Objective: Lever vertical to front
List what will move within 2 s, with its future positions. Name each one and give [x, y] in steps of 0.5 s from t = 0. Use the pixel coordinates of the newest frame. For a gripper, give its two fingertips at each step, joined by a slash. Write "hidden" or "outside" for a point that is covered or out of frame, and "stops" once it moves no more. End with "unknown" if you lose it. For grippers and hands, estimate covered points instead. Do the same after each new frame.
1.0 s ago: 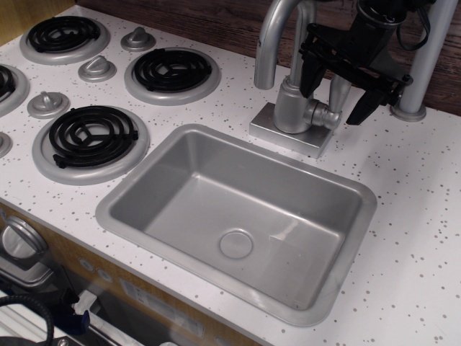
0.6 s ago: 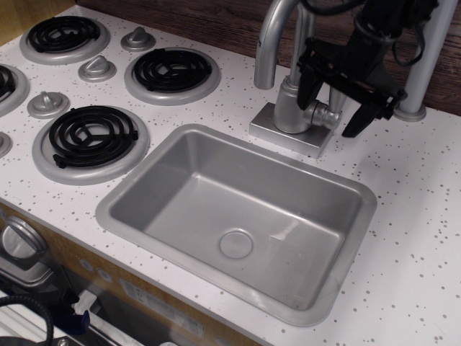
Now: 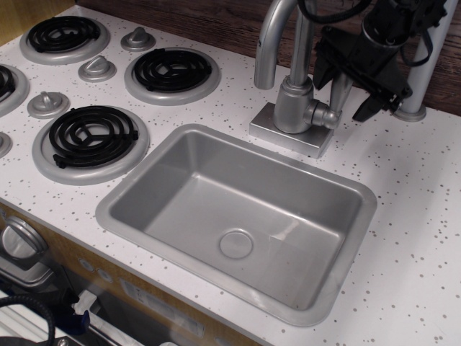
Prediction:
silver faucet lever: [336, 97] [336, 97] [334, 102] [330, 111] [324, 128]
black robot gripper: [317, 88]/[356, 119] [330, 74]/[358, 97] [327, 82]/[349, 99] [319, 100]/[336, 110] [313, 130]/[326, 136]

